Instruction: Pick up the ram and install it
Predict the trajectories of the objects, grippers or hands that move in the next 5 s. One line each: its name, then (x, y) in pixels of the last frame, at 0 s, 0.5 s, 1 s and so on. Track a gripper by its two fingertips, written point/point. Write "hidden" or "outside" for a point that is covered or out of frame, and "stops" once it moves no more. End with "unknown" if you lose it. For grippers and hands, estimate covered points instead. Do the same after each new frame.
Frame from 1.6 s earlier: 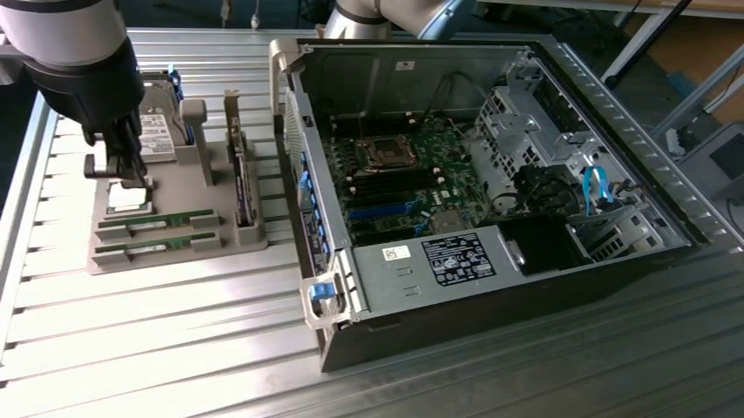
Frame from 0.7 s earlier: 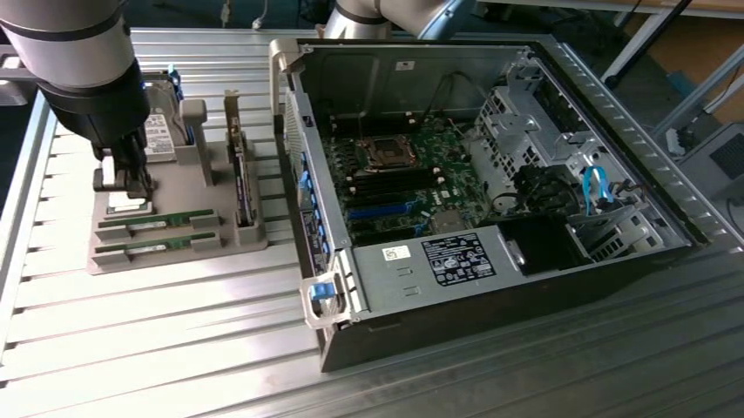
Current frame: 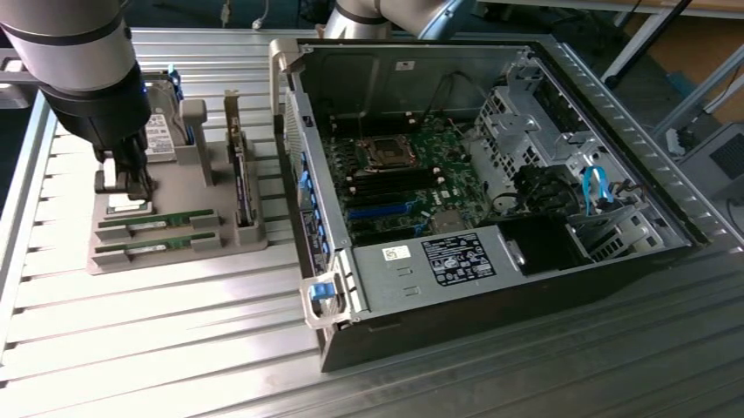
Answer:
black two-finger gripper: (148, 199)/(150, 186) (147, 202)/(149, 189) (146, 207)/(148, 194) (145, 212)/(147, 199) (144, 217)/(146, 205) (143, 221)/(145, 208) (143, 221)/(145, 208) (144, 224)/(146, 211) (146, 229)/(149, 216) (149, 233)/(151, 220) (150, 236)/(152, 223)

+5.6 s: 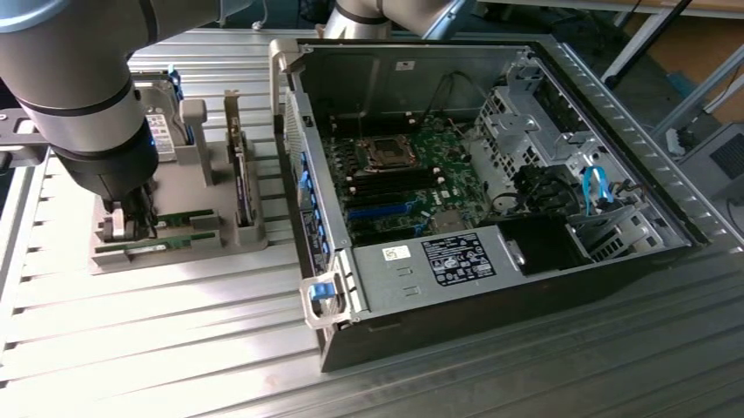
black two-finger gripper: (151, 238)/(153, 225) (151, 239)/(153, 226) (151, 242)/(153, 229) (151, 242)/(153, 229) (152, 243)/(154, 230) (153, 244)/(155, 231) (155, 245)/(157, 232) (160, 245)/(162, 232) (165, 245)/(167, 232) (171, 245)/(172, 232) (175, 245)/(176, 232)

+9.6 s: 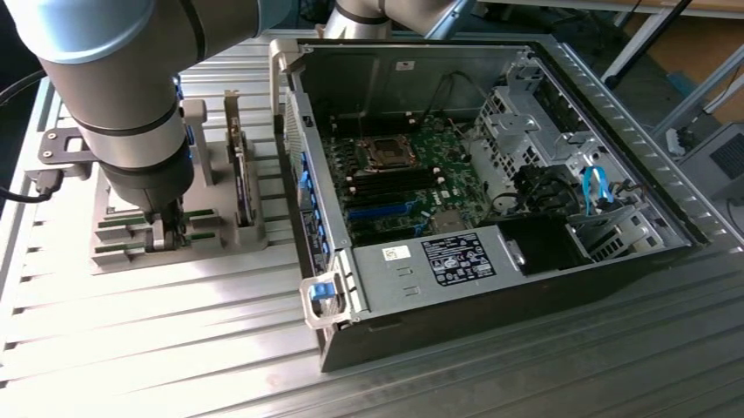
green RAM stick: (156, 245) (156, 245) (155, 243) (153, 240) (152, 238) (150, 235) (149, 231) (146, 227) (143, 222) (141, 218) (139, 214)
black two-finger gripper: (180, 247)/(181, 235) (180, 244)/(181, 238) (179, 241)/(179, 237) (178, 238)/(178, 235) (176, 236)/(176, 232) (175, 232)/(175, 229) (173, 229)/(173, 225) (171, 224)/(171, 220) (169, 219)/(169, 215) (167, 214)/(167, 211) (165, 210)/(165, 207)

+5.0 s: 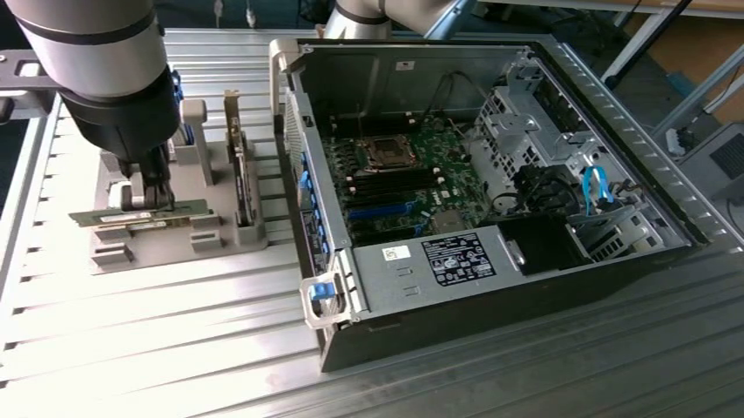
green RAM stick: (139, 214) (137, 208) (133, 200) (128, 190) (123, 182) (119, 174) (114, 167) (110, 159) (106, 152) (103, 149) (102, 147)
black two-finger gripper: (165, 210)/(165, 207) (163, 204)/(163, 201) (159, 196)/(159, 192) (153, 186)/(153, 182) (149, 178)/(150, 174) (145, 170)/(146, 166) (142, 162)/(143, 158) (138, 154)/(139, 151) (135, 146)/(136, 143) (133, 143)/(134, 140) (132, 141)/(133, 137)

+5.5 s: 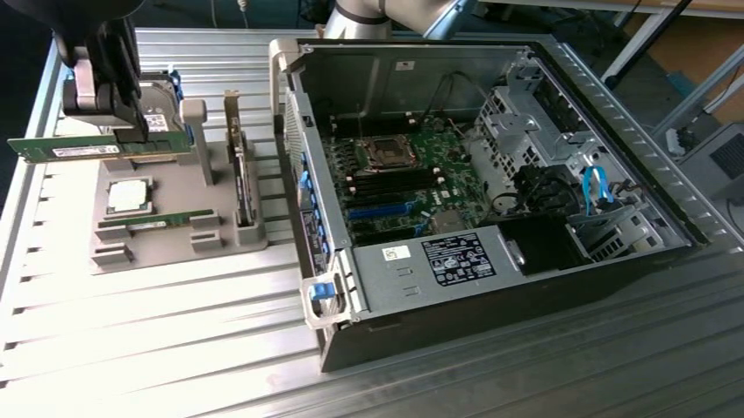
green RAM stick: (101, 146) (110, 146) (118, 145) (127, 144) (153, 143) (179, 141) (200, 140) (215, 138) (231, 137) (246, 135) (258, 135)
black two-finger gripper: (131, 139)/(133, 136) (140, 139)/(141, 135) (148, 138)/(149, 134) (156, 137)/(157, 134) (181, 136)/(182, 132) (207, 134)/(207, 131) (228, 133)/(228, 130) (244, 132)/(244, 129) (260, 131)/(260, 127) (276, 130)/(276, 126) (287, 129)/(287, 125)

